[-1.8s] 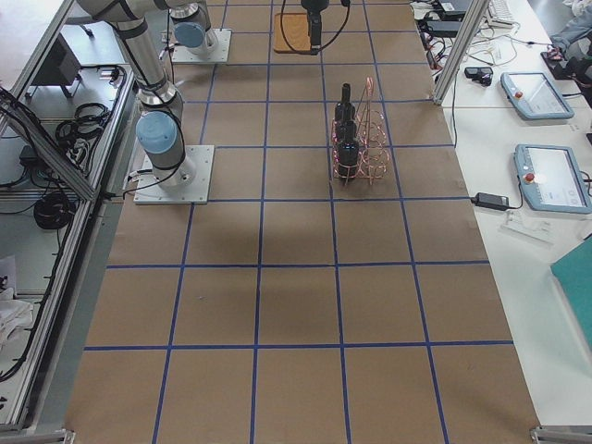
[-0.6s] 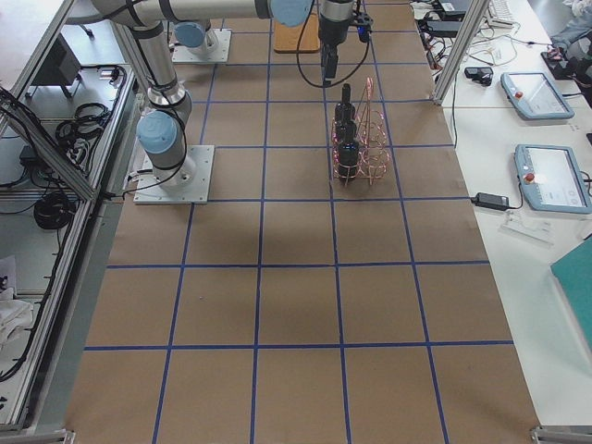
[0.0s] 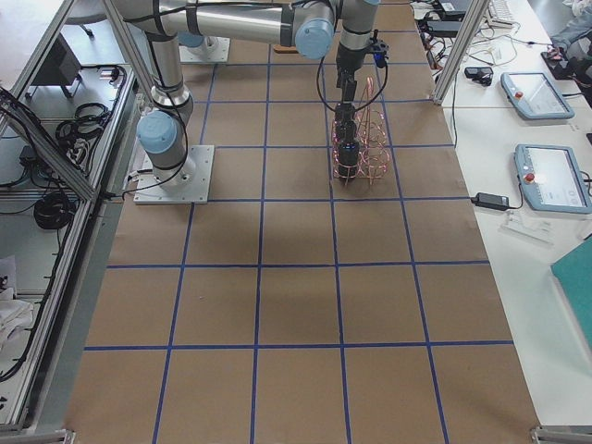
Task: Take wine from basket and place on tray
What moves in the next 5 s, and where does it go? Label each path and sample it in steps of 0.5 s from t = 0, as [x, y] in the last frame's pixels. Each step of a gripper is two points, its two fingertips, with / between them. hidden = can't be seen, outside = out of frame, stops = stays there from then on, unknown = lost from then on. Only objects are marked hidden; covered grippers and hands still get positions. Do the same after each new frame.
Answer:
dark wine bottle: [346, 136] [346, 136] [346, 136] [346, 136] [346, 136] [346, 136] [346, 136] [348, 133] [348, 121] [339, 103] [319, 95]
robot's right gripper: [340, 88]/[344, 107] [344, 96]/[348, 113] [342, 101]/[345, 118] [341, 109]/[343, 120] [345, 112]/[345, 113] [347, 105]/[348, 109] [351, 102]/[354, 117] [354, 107]/[356, 117] [355, 102]/[356, 109] [345, 67]/[346, 74] [319, 63]/[320, 69]

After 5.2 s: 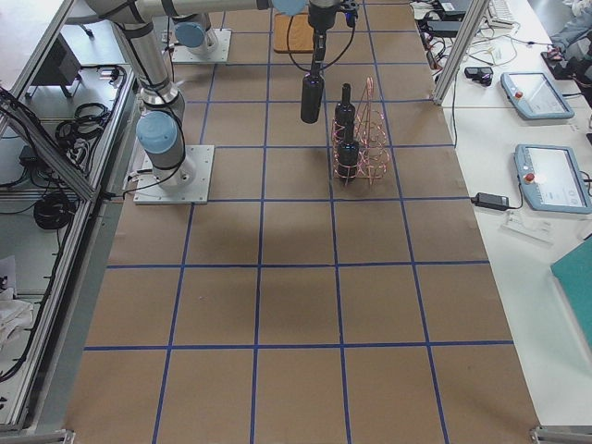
dark wine bottle: [313, 92] [306, 75] [306, 71] [307, 69] [309, 67] stops
robot's right gripper: [312, 59]/[312, 64] [307, 46]/[306, 51] [311, 40]/[309, 45] [308, 42]/[307, 47] [312, 39]/[310, 43] [313, 38]/[311, 42] [311, 37]/[309, 43] [312, 31]/[308, 42] [319, 29]/[315, 42] [322, 34]/[322, 48] [328, 43]/[331, 59]

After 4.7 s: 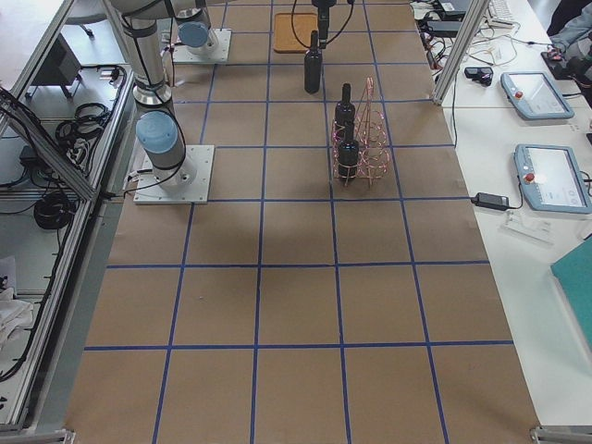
robot's left gripper: outside outside outside/[307, 7] [316, 14]/[311, 26] [317, 26]/[312, 38] [318, 33]/[314, 44] [319, 38]/[316, 47] [317, 42]/[315, 47] [318, 37]/[314, 48] [315, 38]/[311, 48] [312, 42]/[310, 47]

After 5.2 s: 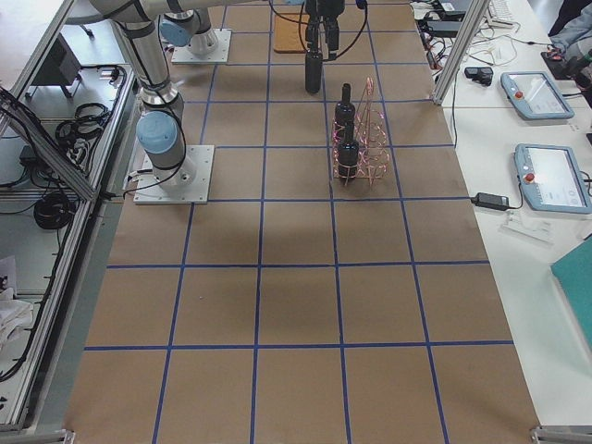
dark wine bottle: [314, 66] [319, 48] [317, 24] [311, 14] [305, 8] [301, 7] [299, 10] stops
robot's left gripper: [312, 42]/[310, 46] [318, 26]/[316, 30] outside/[316, 3] outside outside outside outside outside outside outside outside

